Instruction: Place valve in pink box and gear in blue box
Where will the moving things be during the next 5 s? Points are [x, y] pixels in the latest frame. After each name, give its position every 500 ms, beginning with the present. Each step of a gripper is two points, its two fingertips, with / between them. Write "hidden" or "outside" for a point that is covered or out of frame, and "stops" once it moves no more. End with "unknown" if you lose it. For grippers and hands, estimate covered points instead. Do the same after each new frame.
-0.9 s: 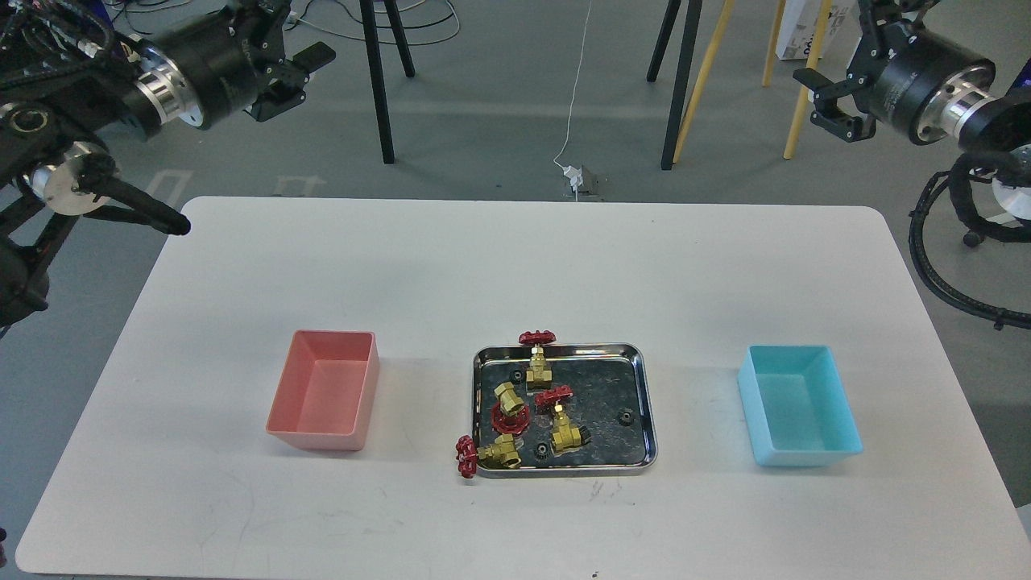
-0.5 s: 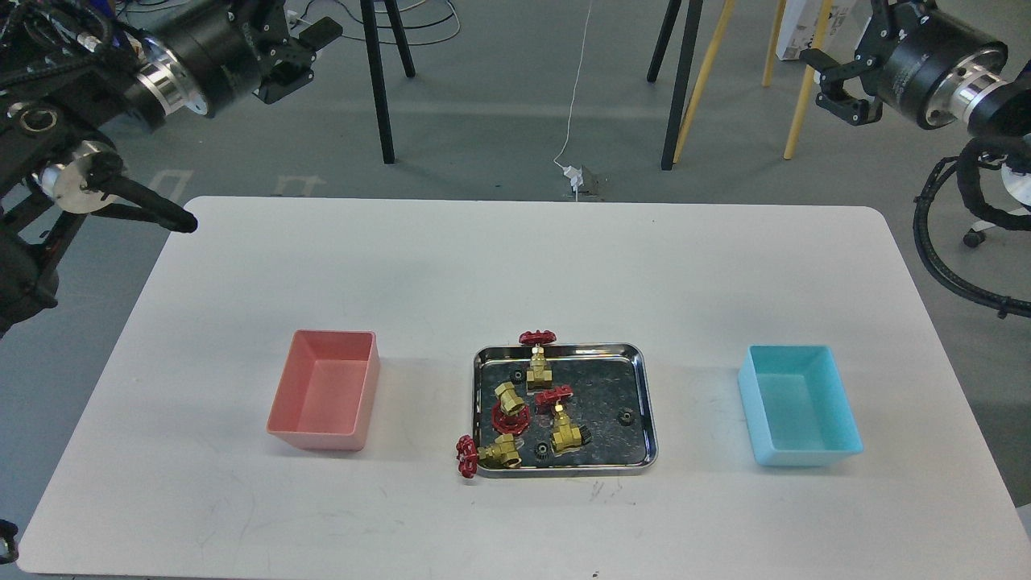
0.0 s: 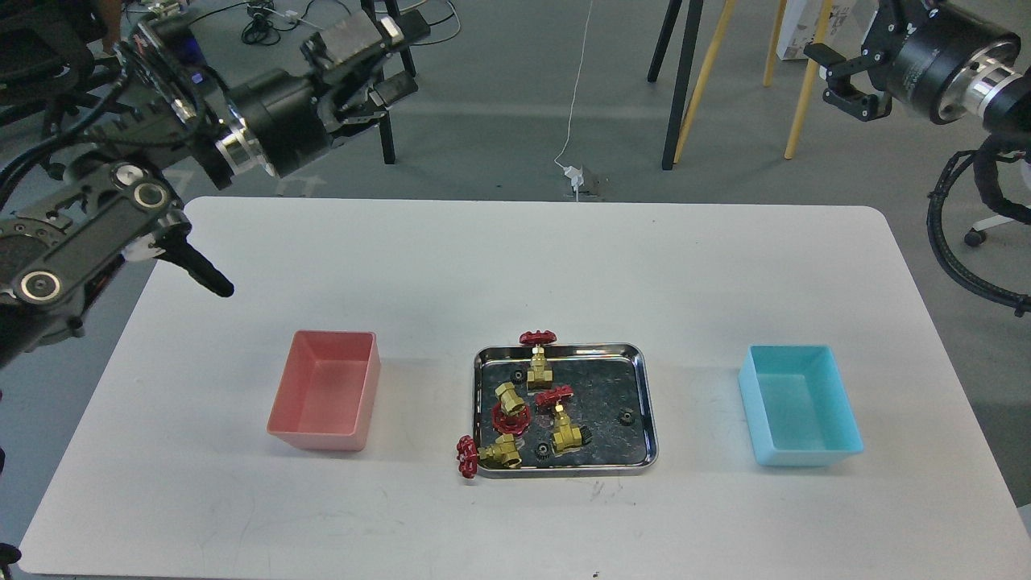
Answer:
brass valve with red handwheel: [509, 409] [509, 409] [509, 409] [509, 409] [509, 404] [438, 345] [343, 331] [315, 343] [320, 391] [316, 414] [316, 414]
robot's left gripper: [419, 37]/[408, 90] [543, 303]/[498, 249] [532, 374]/[488, 333] [543, 413]/[504, 376] [520, 396]/[509, 387] [485, 323]/[472, 314] [342, 327]/[328, 320] [325, 331]/[304, 322] [329, 351]/[274, 330] [207, 75]/[183, 120] outside
robot's right gripper: outside/[808, 41] outside/[869, 27] outside/[869, 25] outside/[869, 25] outside/[871, 21] outside/[883, 28] outside/[821, 63] [660, 192]/[708, 209] [619, 233]/[669, 240] [603, 352]/[649, 322] [654, 432]/[672, 377]

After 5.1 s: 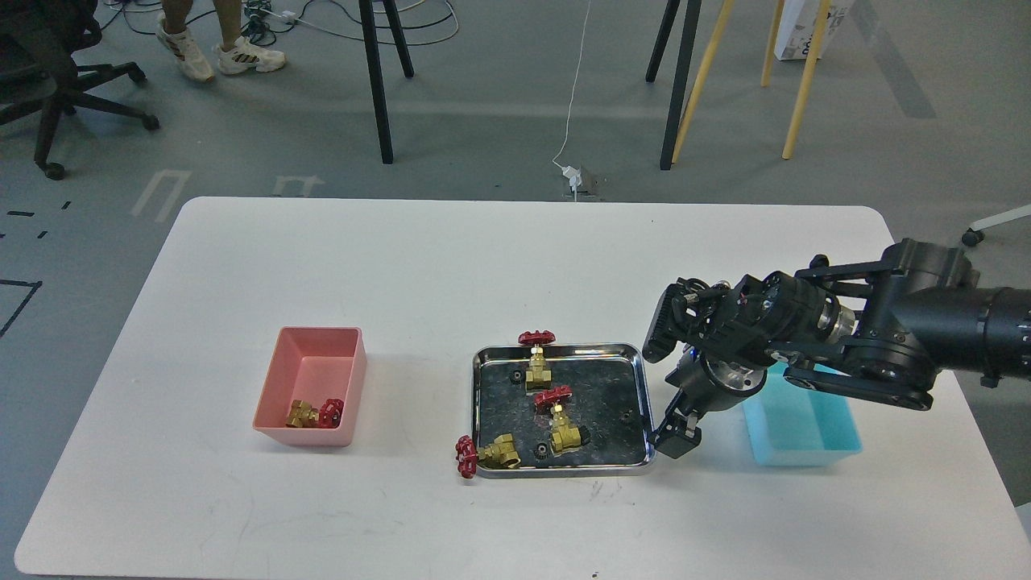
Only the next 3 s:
small black gear: [625, 417] [625, 417] hidden hidden hidden [636, 335] [808, 419]
robot's right gripper: [654, 439]/[672, 384] [621, 445]/[636, 389] [619, 445]/[631, 393] [618, 438]/[626, 404] [617, 420]/[619, 411] [632, 313]/[636, 307] [798, 416]/[806, 408]

